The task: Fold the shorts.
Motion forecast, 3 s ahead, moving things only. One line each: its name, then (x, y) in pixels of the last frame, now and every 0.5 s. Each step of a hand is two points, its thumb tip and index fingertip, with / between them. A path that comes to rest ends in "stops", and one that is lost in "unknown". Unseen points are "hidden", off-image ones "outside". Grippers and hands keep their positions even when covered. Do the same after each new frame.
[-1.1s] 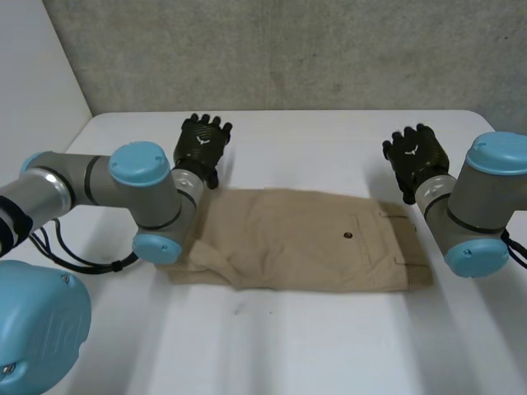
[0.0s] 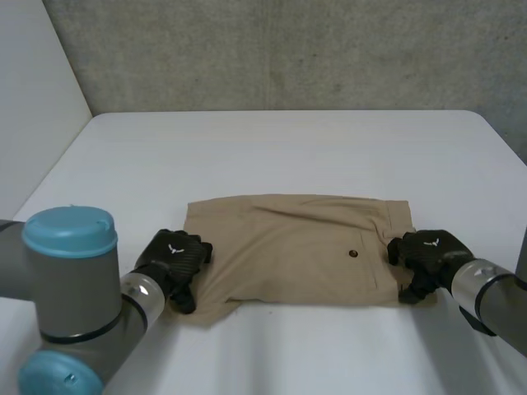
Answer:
khaki shorts: (298, 253) (298, 259) (306, 263) (339, 275) (305, 280) (304, 288) (306, 294)
left black robot hand: (188, 309)/(207, 256) (179, 303)/(197, 243) (174, 283)/(196, 210) (161, 263)/(180, 187) (204, 254)/(219, 174) (258, 278)/(268, 196) (253, 318)/(258, 237)
right black robot hand: (404, 298)/(393, 259) (421, 302)/(405, 259) (445, 276)/(436, 251) (411, 288)/(376, 248) (310, 300)/(266, 242) (354, 271)/(330, 198) (357, 309)/(329, 240)

